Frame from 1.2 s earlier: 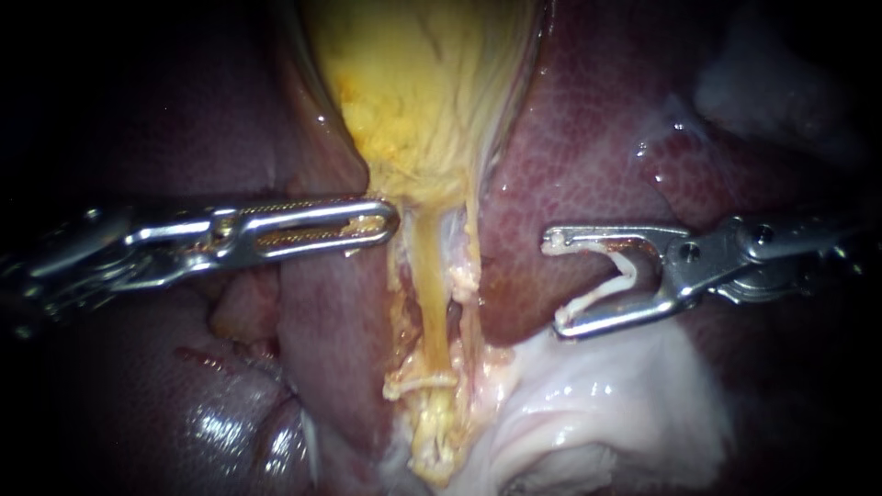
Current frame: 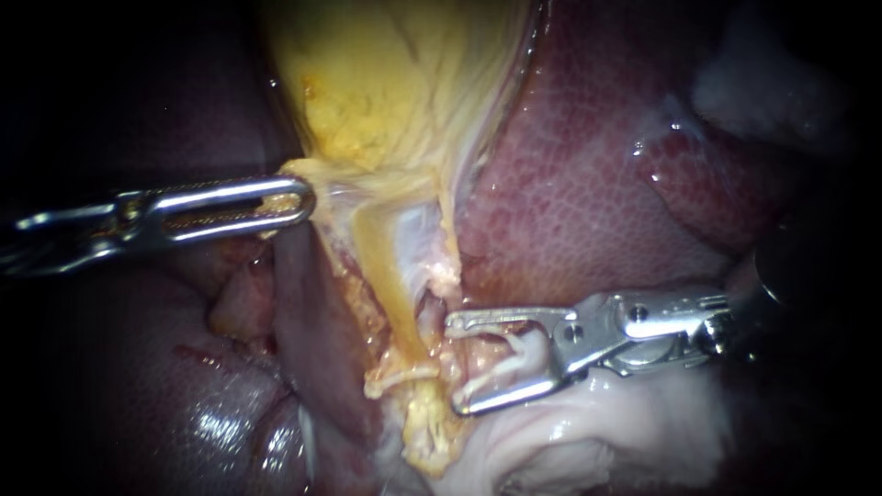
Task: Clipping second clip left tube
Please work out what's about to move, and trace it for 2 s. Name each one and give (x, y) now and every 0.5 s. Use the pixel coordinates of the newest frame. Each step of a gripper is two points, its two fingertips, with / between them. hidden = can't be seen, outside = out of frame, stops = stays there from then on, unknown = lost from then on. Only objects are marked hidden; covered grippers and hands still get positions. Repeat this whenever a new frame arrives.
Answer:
white surgical clip: (502, 355) (464, 361) (426, 369) (406, 368) (390, 368)
left gripper: (314, 198)/(307, 193) (303, 205)/(296, 200) (296, 211)/(289, 205) (294, 203)/(287, 198) (292, 197)/(285, 192)
right gripper: (448, 324)/(456, 408) (422, 326)/(424, 407) (395, 332)/(390, 412) (366, 338)/(376, 413) (343, 343)/(365, 413)

